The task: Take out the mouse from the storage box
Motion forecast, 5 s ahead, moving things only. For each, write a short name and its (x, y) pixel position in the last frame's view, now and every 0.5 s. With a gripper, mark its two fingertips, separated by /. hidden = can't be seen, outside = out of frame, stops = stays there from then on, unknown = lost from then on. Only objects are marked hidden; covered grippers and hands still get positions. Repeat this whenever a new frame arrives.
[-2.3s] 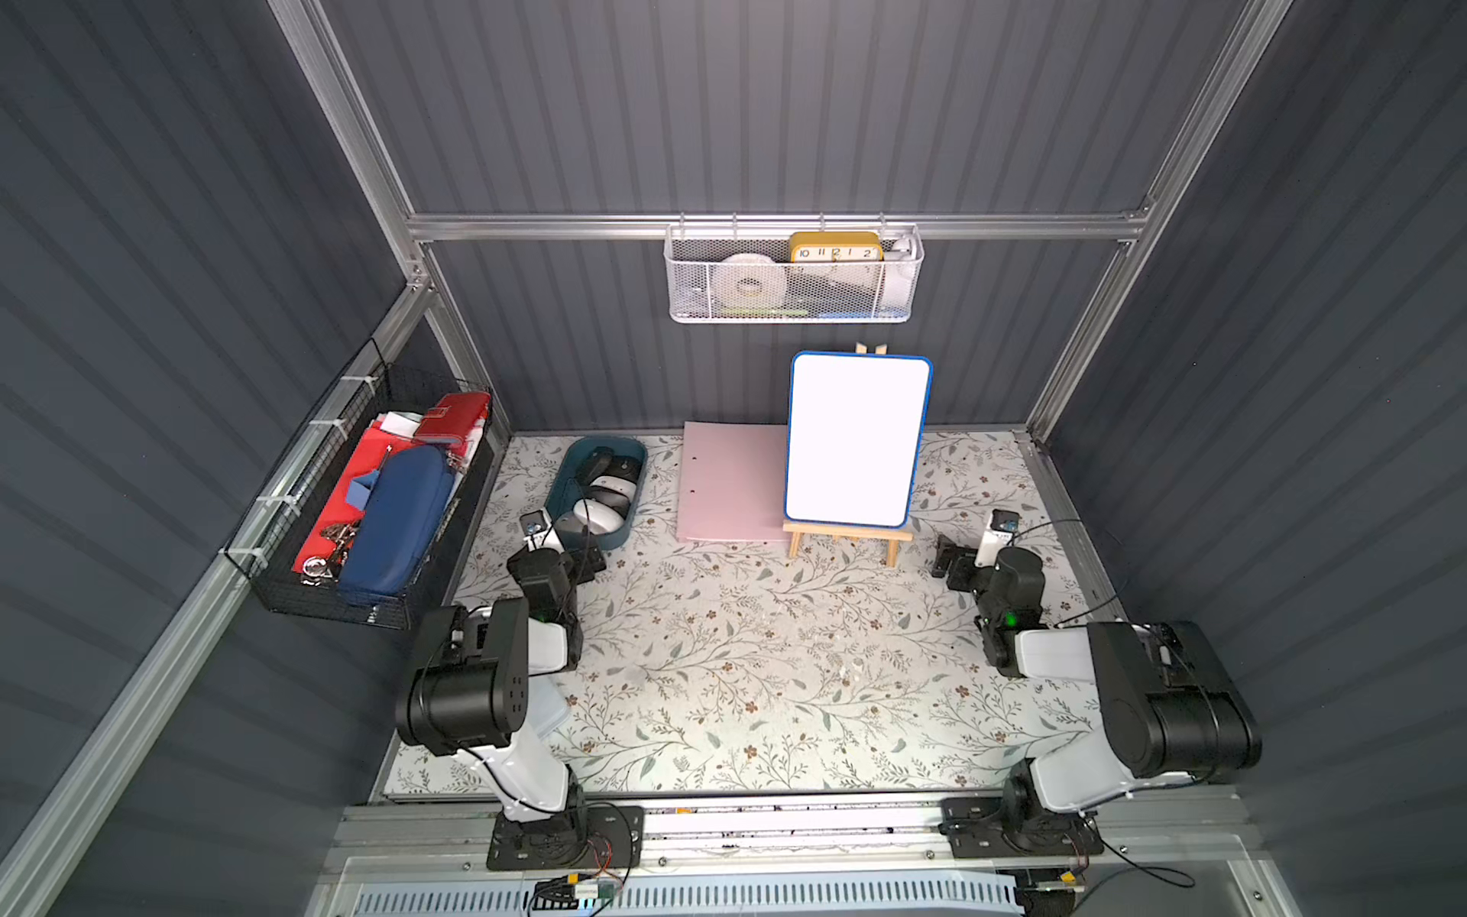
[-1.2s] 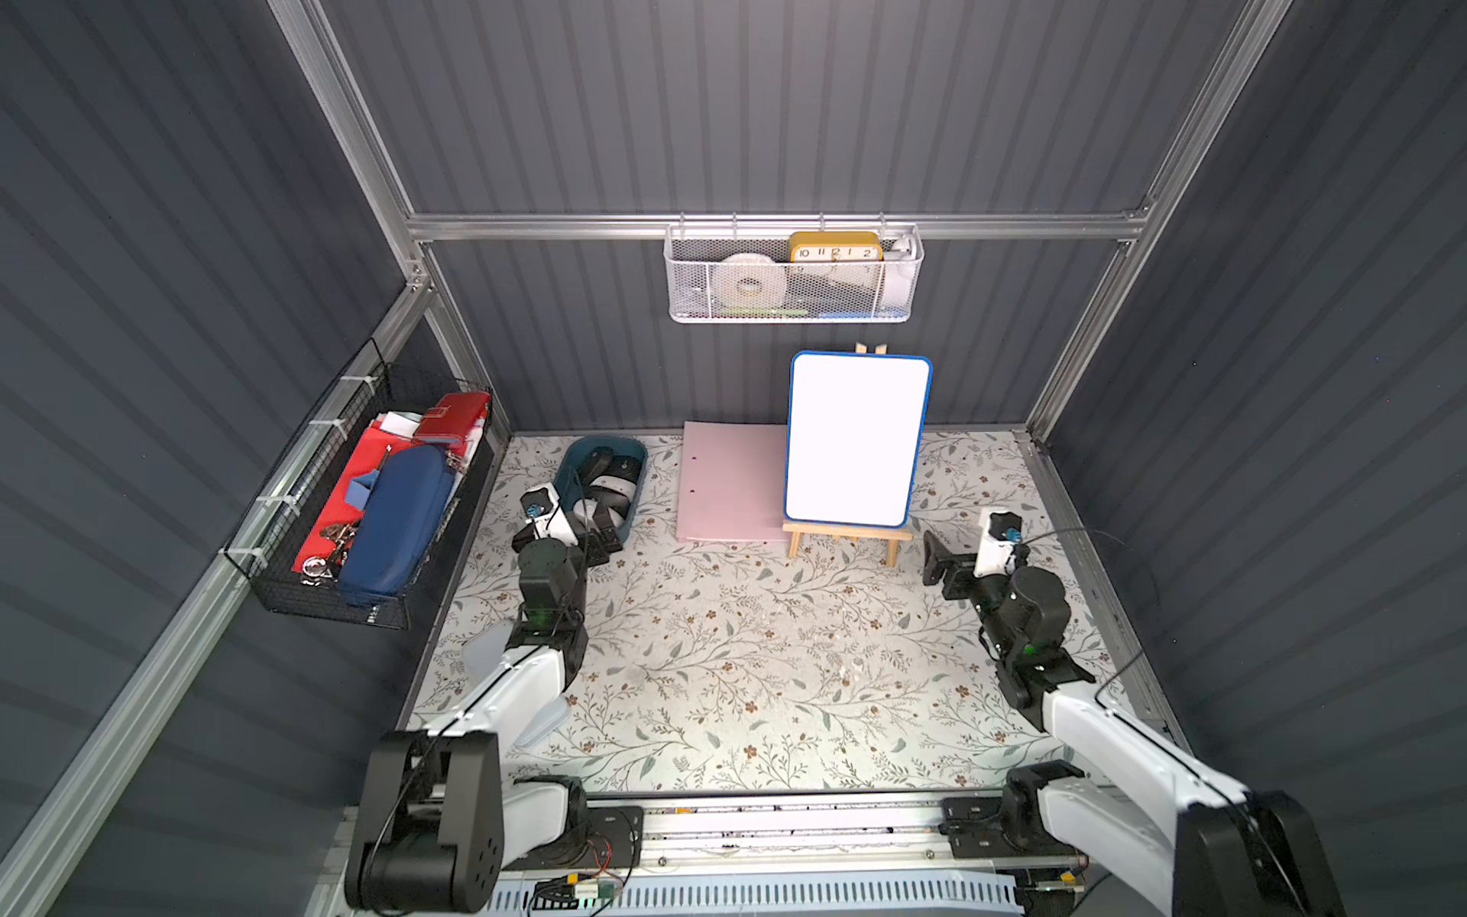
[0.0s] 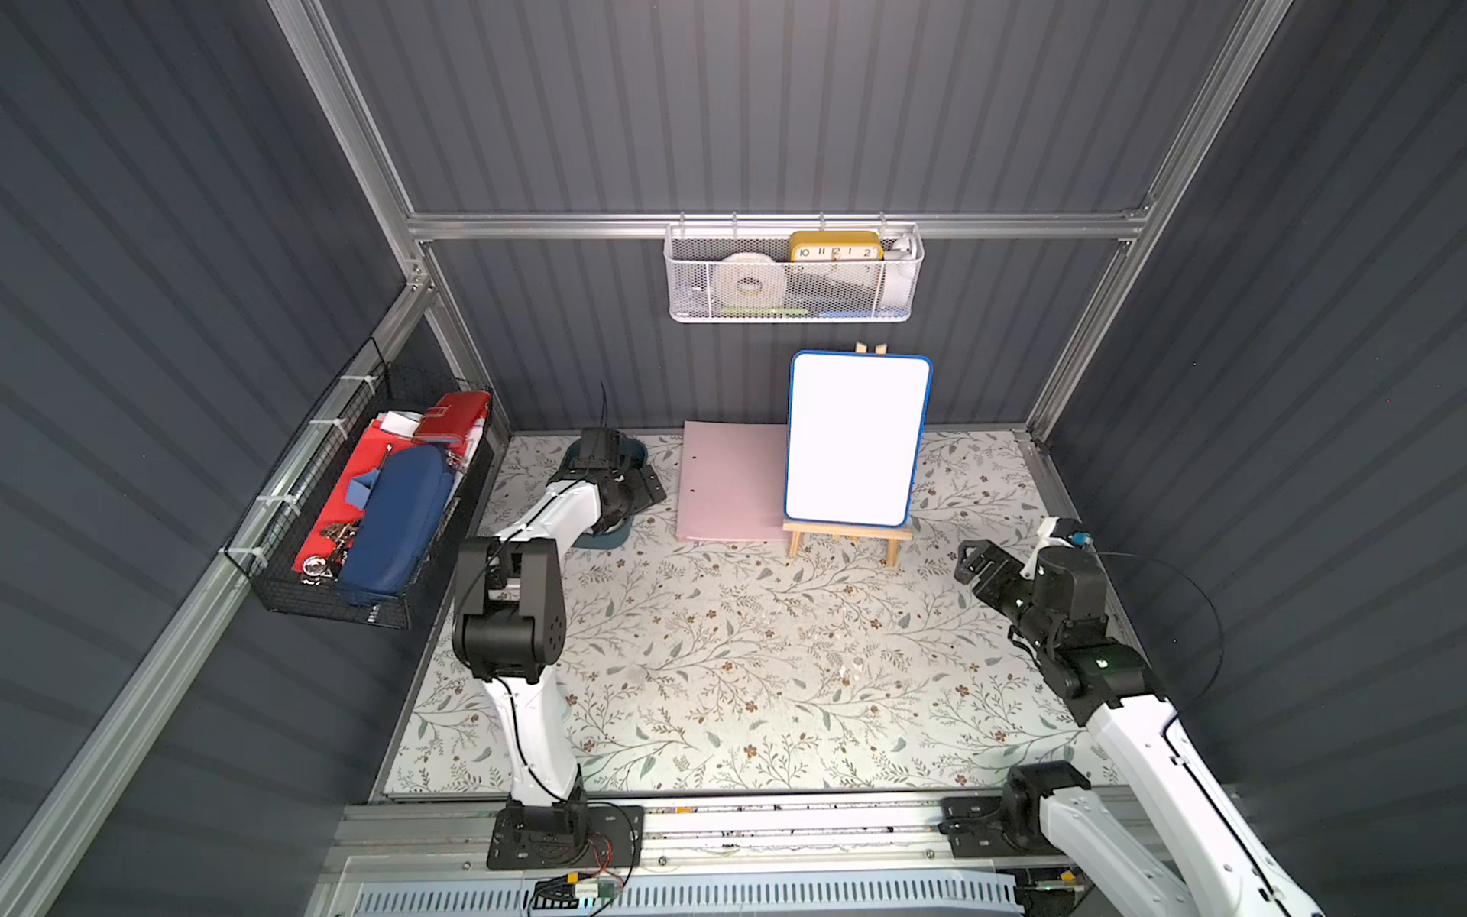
teal storage box: (596, 491) (600, 508) (606, 533) (629, 581) (665, 616) (679, 622) (688, 626) (688, 626) (701, 636) (719, 648) (724, 651)
slim white mouse: hidden hidden hidden hidden hidden hidden (718, 653) (718, 653) (731, 664) (750, 675) (756, 679)
black mouse: hidden hidden hidden hidden hidden hidden (701, 630) (701, 630) (715, 641) (732, 652) (738, 656)
black mouse: hidden hidden hidden hidden (674, 586) (677, 591) (678, 594) (678, 594) (692, 602) (708, 612) (713, 614)
grey mouse: hidden hidden hidden hidden hidden hidden (690, 674) (690, 674) (707, 686) (725, 698) (731, 702)
small white mouse: hidden hidden hidden hidden (676, 609) (685, 614) (690, 617) (690, 617) (705, 625) (722, 636) (727, 640)
small dark grey mouse: hidden hidden hidden (622, 554) (643, 590) (649, 597) (653, 601) (653, 601) (667, 613) (681, 623) (685, 626)
left gripper: (649, 470)/(662, 497) (661, 498)/(673, 528) (678, 531)/(687, 564) (716, 582)/(726, 619) (761, 604)/(768, 645) (701, 542)/(711, 578) (657, 504)/(669, 539) (661, 517)/(672, 550) (685, 539)/(691, 573) (699, 554)/(705, 588) (705, 548)/(715, 583)
right gripper: (958, 575)/(970, 543) (956, 578)/(967, 546) (954, 579)/(965, 547) (954, 573)/(965, 543) (940, 581)/(947, 550) (860, 632)/(857, 596) (789, 682)/(779, 643) (733, 716)/(720, 679) (734, 689)/(731, 653) (776, 685)/(778, 645) (793, 690)/(794, 646)

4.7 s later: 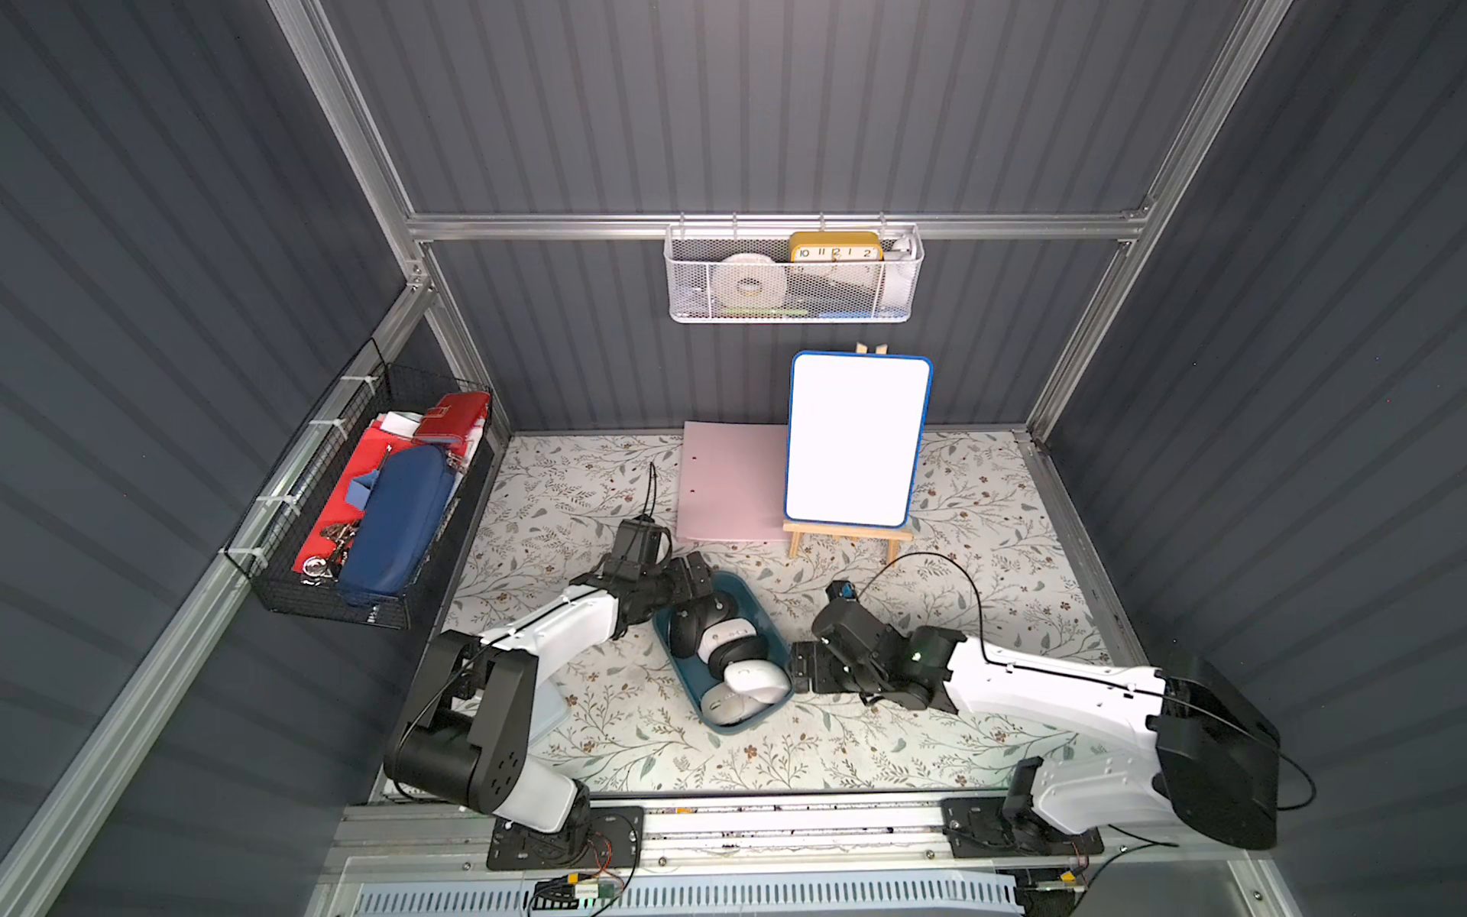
teal storage box: (724, 651) (729, 648) (765, 623) (806, 600) stops
slim white mouse: (756, 679) (763, 673) (808, 629) (846, 598) (848, 596) hidden hidden hidden hidden (848, 596) (841, 605)
black mouse: (738, 656) (743, 652) (779, 621) (816, 598) stops
black mouse: (713, 614) (715, 615) (728, 617) (761, 604) stops
grey mouse: (731, 702) (740, 696) (803, 656) (845, 623) stops
small white mouse: (727, 640) (730, 637) (757, 618) (791, 600) stops
small dark grey mouse: (685, 626) (689, 625) (720, 617) (756, 600) stops
left gripper: (701, 557)/(708, 591) (709, 548)/(719, 583) (728, 565)/(730, 604) (761, 558)/(761, 595) (738, 549)/(740, 587) (724, 562)/(728, 603) (722, 564)/(727, 605) stops
right gripper: (793, 688)/(795, 646) (796, 682)/(796, 639) (819, 619)/(821, 584) (859, 587)/(861, 554) (864, 602)/(873, 567) (834, 613)/(843, 581) (818, 610)/(833, 580) (816, 610)/(834, 580) (826, 610)/(845, 580) (829, 612)/(849, 582) (827, 623)/(846, 591)

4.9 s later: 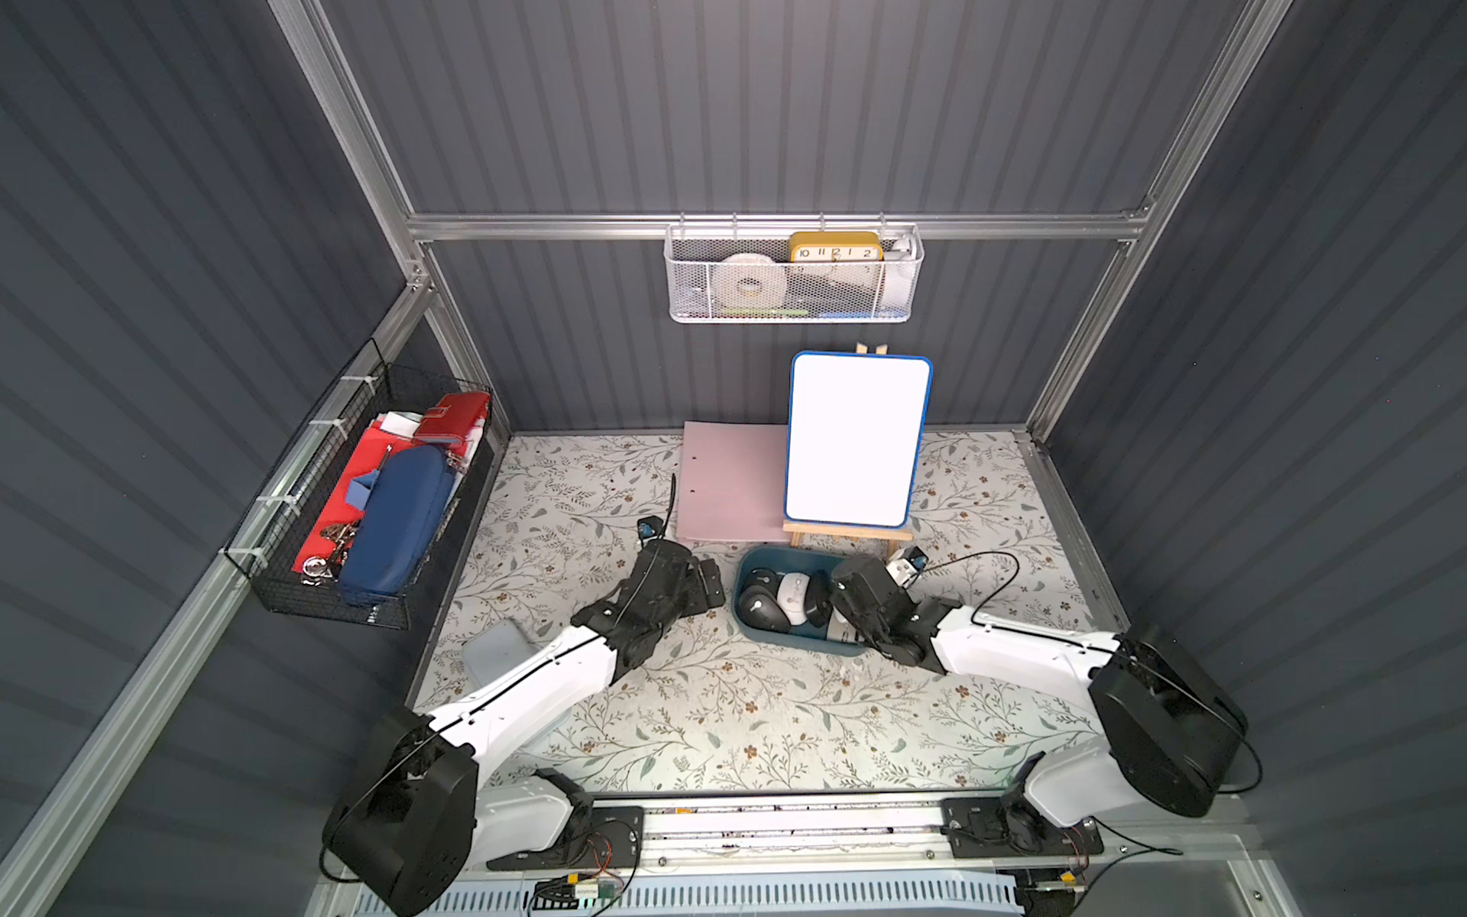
slim white mouse: (848, 596) (821, 628) hidden (786, 708) stops
left gripper: (715, 562)/(722, 603) (699, 557)/(706, 601) (696, 559)/(703, 602) (696, 561)/(703, 604) (697, 562)/(704, 605) (707, 562)/(717, 603) (764, 583)/(785, 600) (807, 599)/(835, 600) stops
right gripper: (832, 614)/(853, 585) (814, 646)/(828, 610) (784, 700)/(805, 670) (770, 716)/(799, 695) (772, 714)/(802, 694) (794, 718)/(792, 681) (856, 689)/(855, 649) (901, 668)/(901, 626) stops

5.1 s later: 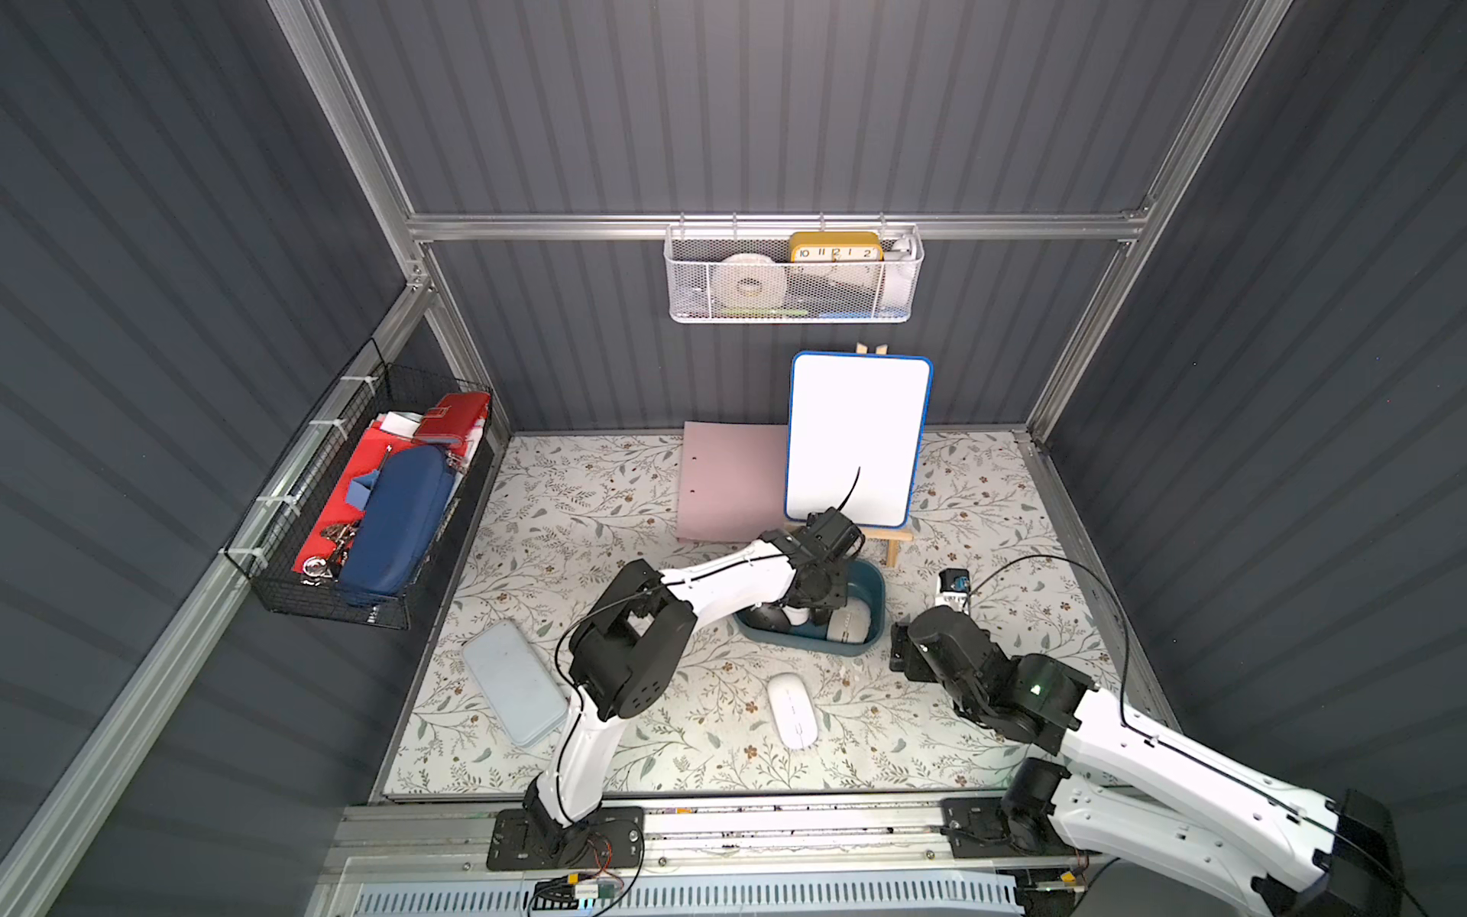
black mouse: (818, 596) (803, 592) (760, 641) (733, 685) (731, 693) stops
left gripper: (807, 603)/(837, 605) (786, 597)/(820, 601) (747, 646)/(776, 641) (717, 692)/(744, 674) (715, 698)/(744, 682) (708, 703)/(738, 678) (720, 610)/(729, 653) (703, 584)/(710, 630) stops
right gripper: (894, 667)/(896, 626) (894, 667)/(896, 626) (883, 667)/(885, 628) (876, 665)/(878, 624) (872, 665)/(874, 622) (869, 665)/(870, 621) (837, 658)/(832, 614) (774, 630)/(765, 593) stops

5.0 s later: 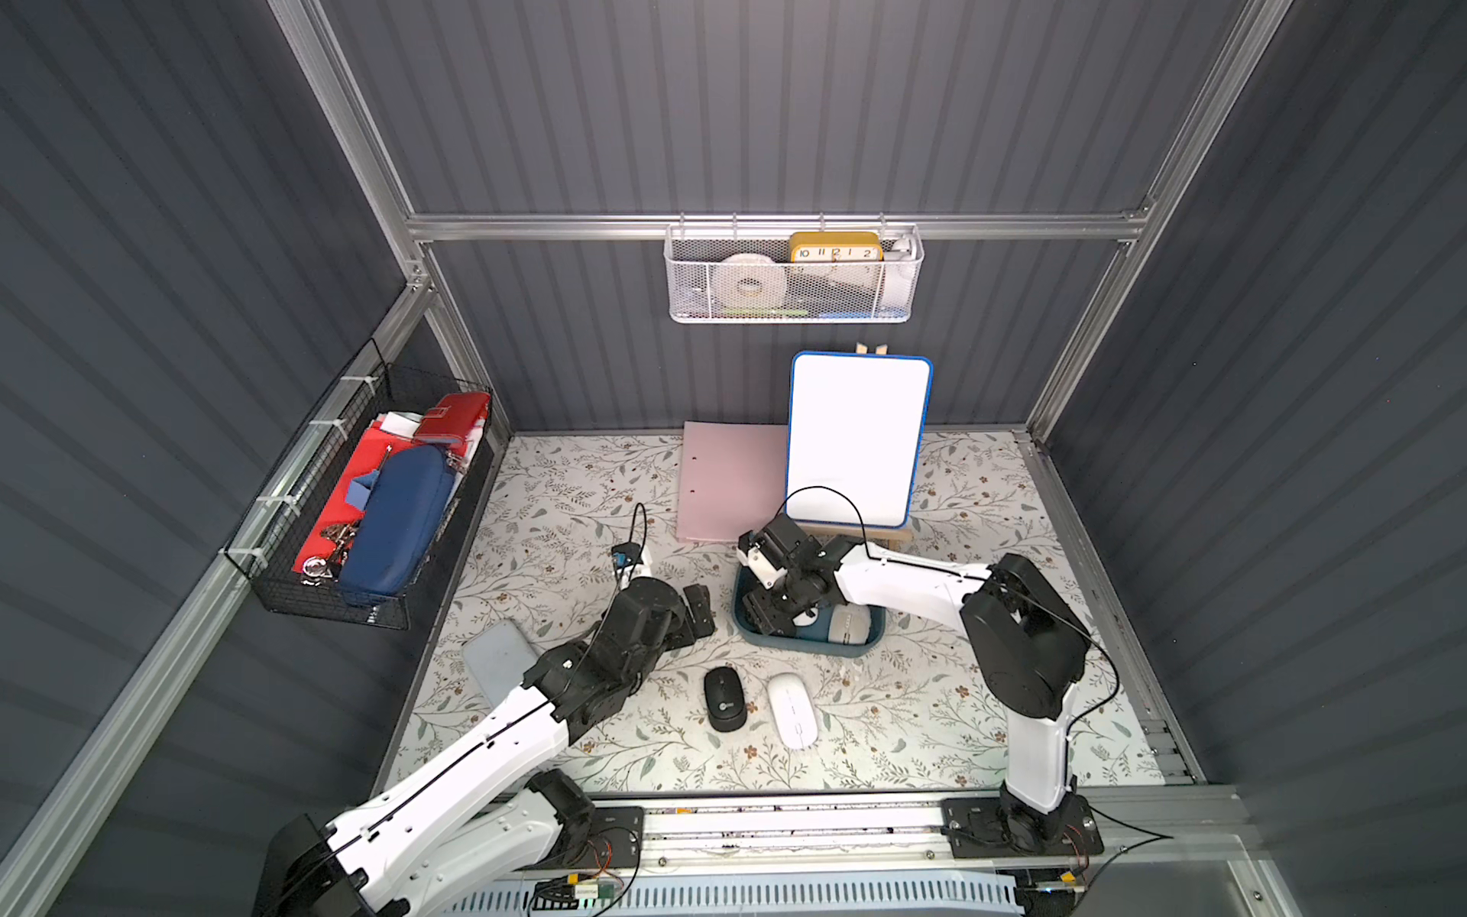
black mouse: (768, 605) (780, 601) (831, 646) (862, 713) stops
left gripper: (704, 587)/(711, 633) (704, 587)/(711, 633) (705, 586)/(712, 632) (713, 582)/(720, 628) (713, 582)/(720, 628) (722, 580)/(729, 626) (796, 560)/(798, 600) (831, 590)/(863, 597) (831, 613)/(873, 616) (828, 622)/(871, 631) (822, 620)/(866, 629)
right gripper: (766, 624)/(754, 594) (776, 617)/(766, 586) (821, 661)/(824, 623) (846, 722)/(866, 690) (839, 722)/(869, 699) (841, 724)/(846, 685) (898, 688)/(900, 641) (929, 674)/(931, 622) stops

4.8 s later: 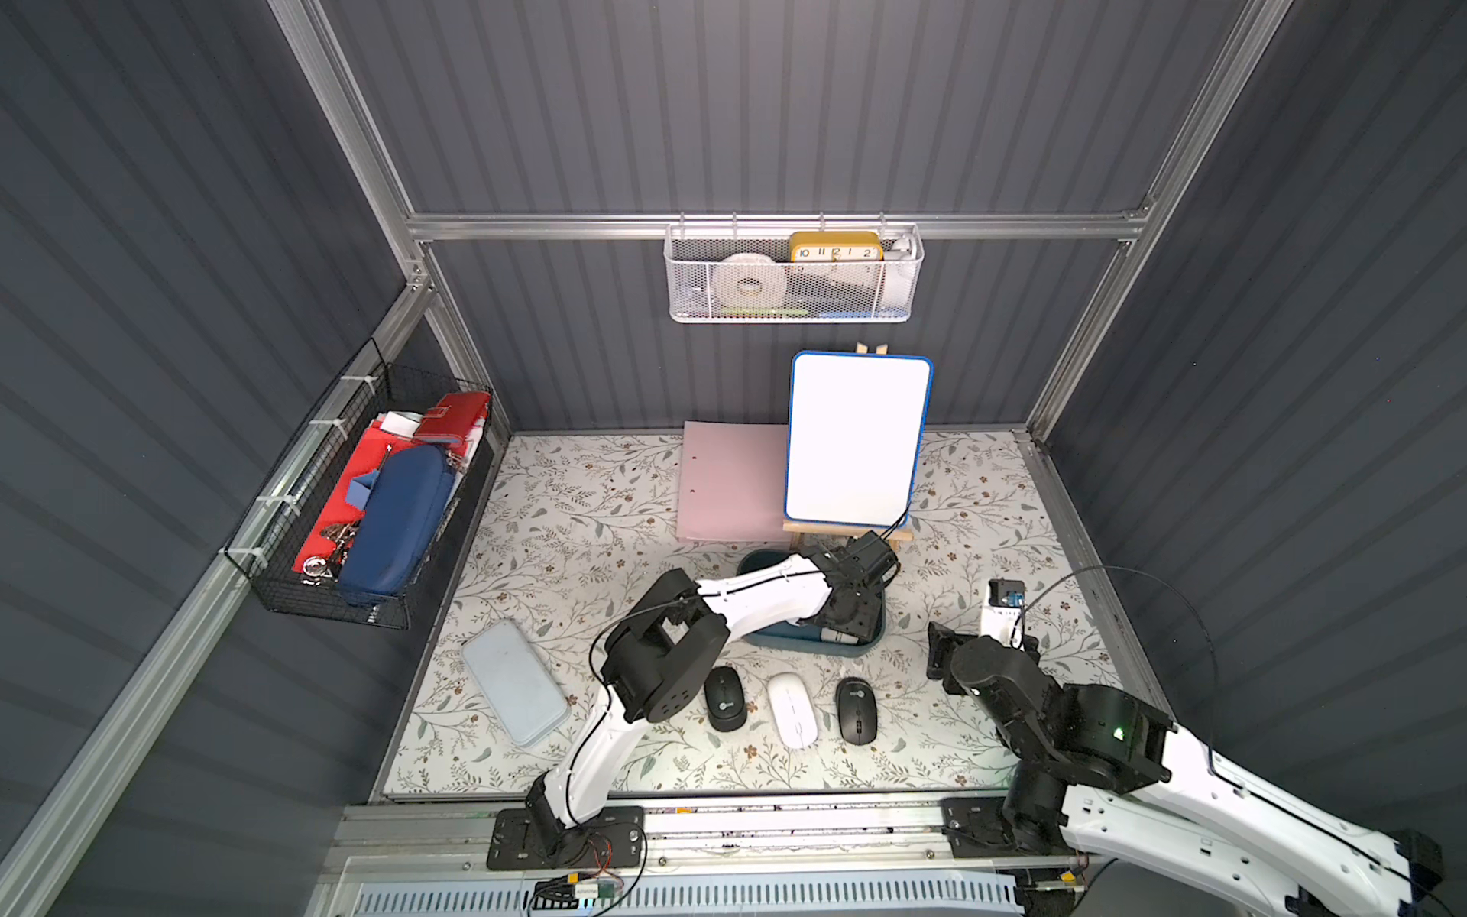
grey mouse: (848, 621) (839, 617) hidden hidden hidden hidden (665, 619) stops
left gripper: (825, 624)/(869, 633) (818, 614)/(862, 624) (779, 589)/(818, 591) (642, 610)/(690, 596) (641, 620)/(691, 602) (637, 628)/(695, 605) (649, 545)/(671, 577) (646, 546)/(661, 589) stops
right gripper: (931, 676)/(933, 624) (928, 676)/(931, 624) (919, 674)/(921, 624) (903, 672)/(905, 624) (897, 673)/(900, 627) (890, 674)/(895, 630) (871, 650)/(870, 609) (807, 623)/(830, 607) (778, 611)/(815, 606) (781, 608)/(820, 604) (791, 605)/(830, 601)

